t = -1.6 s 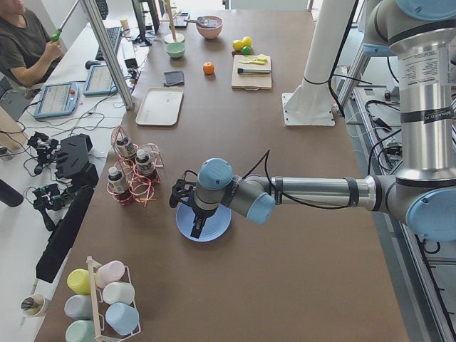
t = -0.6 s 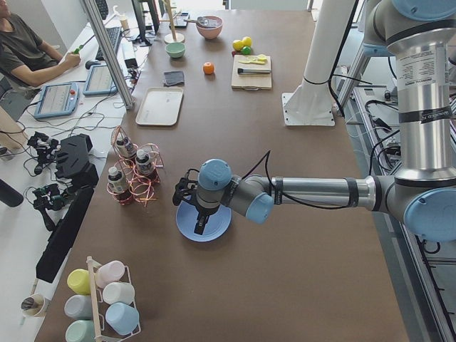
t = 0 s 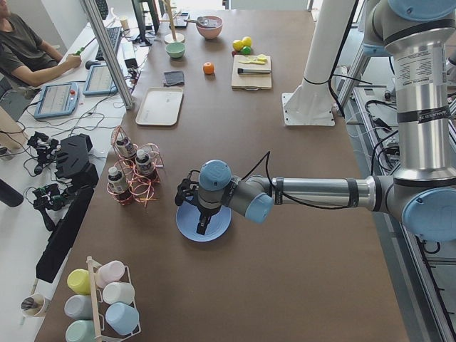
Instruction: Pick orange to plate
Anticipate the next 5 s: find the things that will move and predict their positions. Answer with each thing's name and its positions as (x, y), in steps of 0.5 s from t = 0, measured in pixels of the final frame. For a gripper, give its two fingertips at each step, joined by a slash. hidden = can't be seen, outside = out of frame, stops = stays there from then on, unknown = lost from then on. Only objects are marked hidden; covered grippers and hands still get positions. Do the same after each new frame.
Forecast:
blue plate: (204, 217) (204, 217) (204, 217) (204, 217) (204, 217) (204, 217) (204, 217) (204, 217) (202, 212) (197, 199) (196, 170)
left gripper: (200, 234)/(202, 230) (201, 235)/(202, 230) (202, 235)/(203, 231) (203, 235)/(204, 231) (195, 242)/(196, 237) (186, 249)/(187, 244) (184, 252)/(186, 246) (188, 251)/(189, 245) (189, 245)/(190, 239) (186, 228)/(188, 223) (189, 196)/(190, 192)

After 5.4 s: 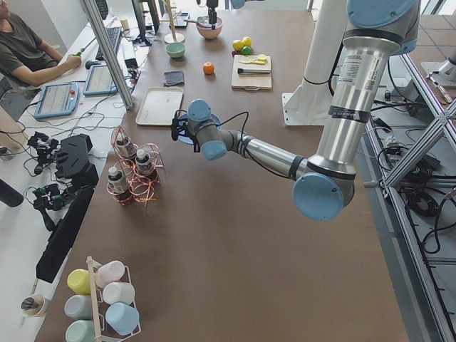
blue plate: (199, 129) (208, 111) (216, 108) (223, 105) stops
orange: (209, 68) (209, 68) (209, 68) (209, 68) (211, 73) (215, 79) (219, 86) (223, 94) (224, 100) stops
left gripper: (197, 152)/(197, 149) (211, 130)/(211, 126) (219, 125)/(219, 122) (227, 121)/(226, 118) (225, 123)/(224, 120) (215, 129)/(215, 126) (206, 136)/(207, 133) (201, 139)/(201, 136) (199, 140)/(200, 137) (199, 140)/(200, 137) (191, 164)/(192, 160)
right gripper: (213, 29)/(213, 26) (209, 45)/(209, 41) (209, 56)/(209, 52) (209, 67)/(209, 62) (211, 76)/(211, 70) (215, 83)/(215, 77) (219, 90)/(219, 84) (222, 97)/(222, 92) (223, 103)/(224, 97) (224, 104)/(225, 98) (221, 77)/(221, 72)

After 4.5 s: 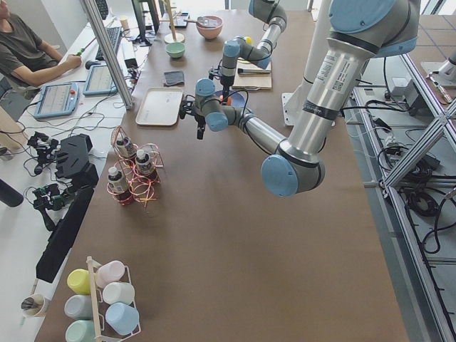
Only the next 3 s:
left gripper: (199, 140)/(200, 137) (190, 165)/(191, 162) (181, 191)/(182, 187) (171, 217)/(173, 212) (176, 230)/(177, 225) (181, 241)/(182, 236) (185, 249)/(186, 244)
right gripper: (224, 104)/(225, 98) (221, 75)/(221, 70) (217, 46)/(217, 42) (213, 17)/(213, 14) (214, 13)/(214, 10) stops

